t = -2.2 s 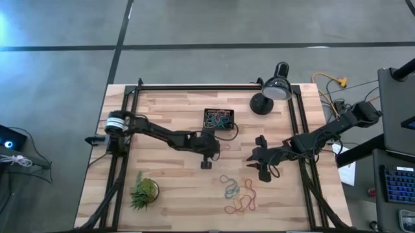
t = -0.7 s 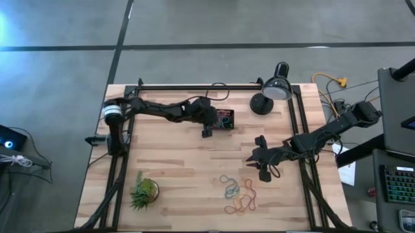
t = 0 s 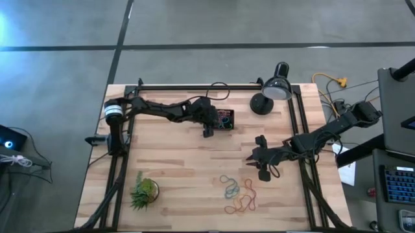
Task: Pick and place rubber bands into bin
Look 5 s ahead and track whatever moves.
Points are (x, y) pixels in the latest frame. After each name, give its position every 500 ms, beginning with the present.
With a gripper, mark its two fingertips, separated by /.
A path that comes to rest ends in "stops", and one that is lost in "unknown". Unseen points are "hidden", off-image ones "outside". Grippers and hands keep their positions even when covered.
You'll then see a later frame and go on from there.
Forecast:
green rubber band: (232, 192) (232, 192) (232, 192) (231, 193) (230, 192) (229, 169) (226, 131) (220, 119) stops
robot's left gripper: (218, 118)/(218, 122) (218, 128)/(217, 135) (207, 146)/(205, 154) (204, 148)/(203, 155) stops
robot's right gripper: (247, 164)/(246, 161) (241, 172)/(240, 168) (239, 190)/(238, 186) (236, 191)/(235, 189) (232, 188)/(232, 188) (228, 173)/(228, 173) (223, 131)/(223, 131) (218, 111)/(218, 111) (215, 114)/(215, 114) (216, 117)/(216, 117) (215, 118)/(215, 112)

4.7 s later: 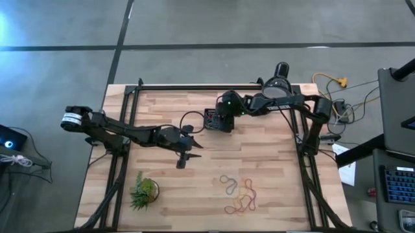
green rubber band: (229, 184) (229, 184) (229, 184) (229, 184) (229, 184) (229, 184) (230, 179) (228, 151) (224, 121) (218, 117) (217, 120)
robot's right gripper: (215, 117)/(215, 115) (217, 117)/(217, 111) (234, 149)/(233, 142) (235, 178)/(234, 171) (231, 181)/(231, 175) (230, 180)/(230, 177) (229, 173)/(229, 173) (226, 146)/(226, 146) (222, 112)/(222, 112) (217, 111)/(217, 111) (216, 118)/(216, 118)

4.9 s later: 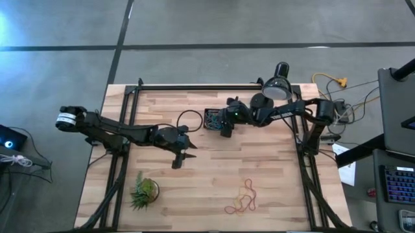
robot's left gripper: (197, 149)/(196, 156) (197, 149)/(196, 156) (197, 149)/(196, 156) (197, 150)/(196, 156) (199, 151)/(198, 158) (218, 177)/(214, 183) (216, 177)/(212, 184) (211, 177)/(207, 183) (206, 178)/(203, 184) (200, 174)/(197, 181) (196, 169)/(193, 176)
robot's right gripper: (216, 117)/(216, 117) (214, 122)/(214, 119) (213, 121)/(214, 114) (226, 137)/(226, 129) (241, 169)/(240, 161) (249, 179)/(249, 171) (255, 194)/(254, 186) (244, 207)/(243, 198) (237, 206)/(235, 198) (230, 189)/(230, 189) (218, 160)/(218, 160)

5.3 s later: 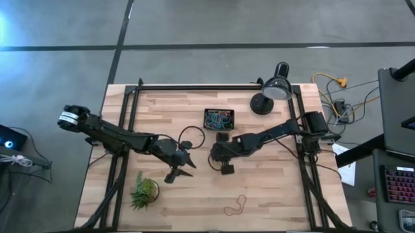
yellow rubber band: hidden (219, 164) (219, 165) (219, 165) (219, 165) (219, 165) (218, 164) (217, 162) (217, 154) (216, 140) (217, 117)
robot's left gripper: (196, 168)/(193, 175) (196, 168)/(193, 175) (197, 168)/(195, 175) (208, 167)/(206, 174) (214, 164)/(213, 171) (213, 163)/(211, 170) (213, 166)/(213, 171) (214, 166)/(214, 166) (216, 161)/(216, 161) (217, 138)/(217, 138) (216, 110)/(216, 110)
robot's right gripper: (216, 156)/(216, 156) (219, 165)/(218, 158) (231, 184)/(228, 176) (240, 195)/(238, 188) (241, 196)/(239, 189) (240, 195)/(239, 189) stops

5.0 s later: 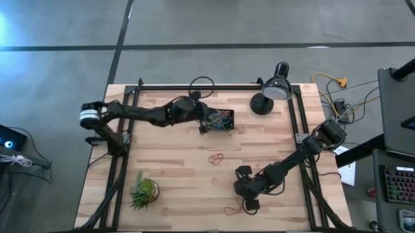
red rubber band: (236, 206) (236, 206) (236, 206) (236, 206) (236, 206) (235, 206) hidden hidden (215, 131) (217, 125) (219, 120)
robot's left gripper: (216, 110)/(216, 110) (220, 118)/(220, 118) (224, 120)/(225, 121) (220, 117)/(221, 123) (210, 124)/(210, 131) (200, 133)/(200, 140) (198, 137)/(197, 143) (197, 139)/(196, 146) stops
robot's right gripper: (239, 193)/(238, 189) (239, 193)/(238, 189) (239, 193)/(238, 189) (240, 193)/(240, 190) (244, 196)/(244, 194) (239, 192)/(239, 192) (228, 177)/(228, 177) (218, 146)/(218, 146) (219, 114)/(219, 114) (218, 104)/(218, 104) (220, 103)/(220, 103)

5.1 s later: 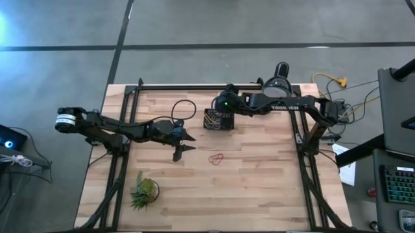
robot's right gripper: (220, 104)/(220, 104) (220, 117)/(220, 117) (225, 122)/(225, 121) (222, 123)/(222, 118) (222, 120)/(222, 113) (223, 133)/(222, 128) (224, 133)/(223, 128) (224, 128)/(224, 127) (223, 128)/(223, 127) (222, 131)/(222, 131) (222, 132)/(222, 131)

